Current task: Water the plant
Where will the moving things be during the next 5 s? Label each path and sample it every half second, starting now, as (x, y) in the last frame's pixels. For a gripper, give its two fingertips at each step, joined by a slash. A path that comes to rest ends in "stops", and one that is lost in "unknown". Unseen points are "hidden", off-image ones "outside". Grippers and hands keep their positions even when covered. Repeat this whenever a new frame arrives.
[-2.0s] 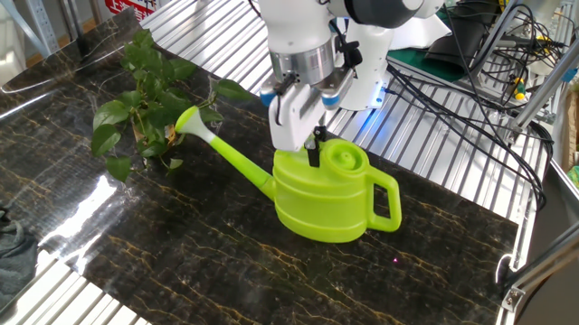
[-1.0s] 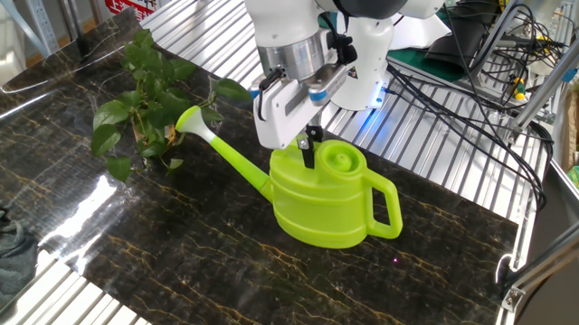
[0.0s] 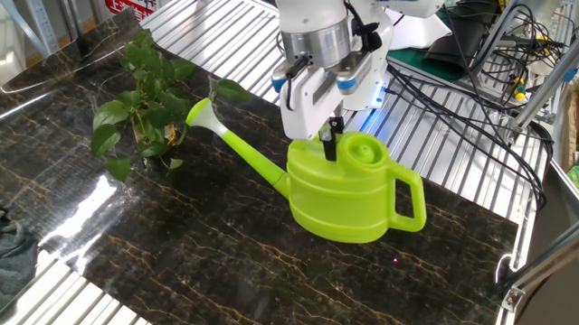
green watering can: (327, 182) (329, 180) (333, 162) (327, 155) (318, 153) (334, 146) (349, 118) (350, 113) (347, 109) (342, 83) (339, 73)
gripper: (336, 152)/(332, 158) (339, 148)/(335, 155) (341, 135)/(337, 142) (338, 125)/(335, 132) (335, 123)/(332, 131) (347, 114)/(345, 121) (360, 87)/(357, 95) (360, 78)/(357, 85) (358, 76)/(355, 84) (354, 49)/(351, 58) (343, 34)/(339, 44)

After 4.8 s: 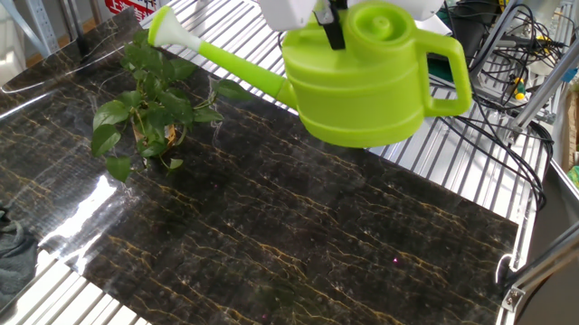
green watering can: (339, 72) (339, 73) (331, 73) (316, 70) (306, 73) (306, 78) (312, 77) (312, 75) (302, 74) (290, 73) (285, 65)
gripper: (345, 37)/(342, 46) (344, 38)/(340, 48) (338, 34)/(334, 43) (314, 29)/(310, 38) (303, 28)/(298, 36) (305, 36)/(300, 43) (306, 33)/(300, 40) (306, 31)/(300, 39) (297, 32)/(291, 41) (285, 32)/(280, 40) (274, 26)/(268, 35)

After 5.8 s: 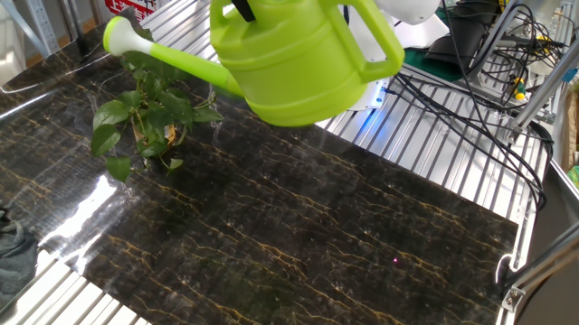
green watering can: (276, 52) (275, 50) (280, 53) (282, 53) (269, 48) (256, 42) (263, 51) (272, 65) (268, 67) (265, 73) (262, 90)
gripper: (259, 7)/(253, 16) (257, 7)/(252, 15) (261, 10)/(255, 19) (262, 13)/(255, 22) (254, 9)/(247, 17) (244, 1)/(238, 11) (261, 14)/(256, 23) (270, 25)/(263, 32) (269, 25)/(263, 33) (270, 34)/(265, 41) (274, 52)/(271, 60)

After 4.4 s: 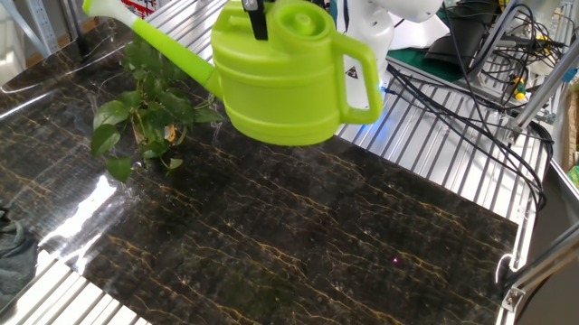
green watering can: (265, 70) (263, 86) (261, 103) (261, 113) (265, 123) (267, 134) (271, 149) (273, 166) (277, 181) (280, 189) (261, 219)
gripper: (269, 31)/(264, 38) (273, 47)/(270, 55) (275, 64)/(274, 72) (278, 79)/(280, 88) (281, 86)/(284, 94) (283, 95)/(288, 103) (286, 107)/(292, 115) (289, 122)/(297, 128) (292, 134)/(300, 139) (292, 148)/(301, 152) (278, 177)/(287, 182)

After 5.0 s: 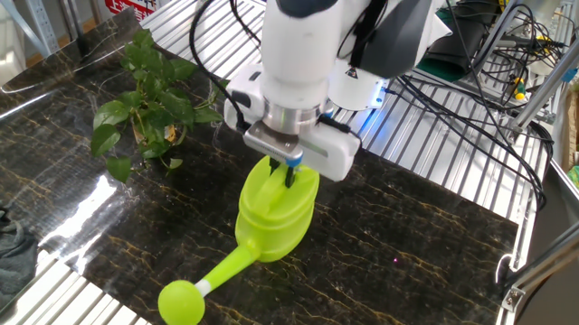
green watering can: (261, 219) (257, 208) (259, 205) (261, 204) (252, 215) stops
gripper: (278, 177)/(287, 182) (270, 174)/(279, 178) (273, 169)/(281, 173) (274, 169)/(282, 174) (266, 179)/(274, 183) stops

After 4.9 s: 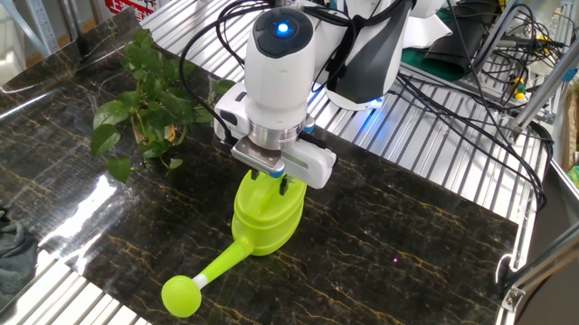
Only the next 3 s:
gripper: (266, 183)/(274, 187) (266, 183)/(274, 187) (250, 175)/(289, 195) (249, 166)/(291, 186) (249, 156)/(292, 176) stops

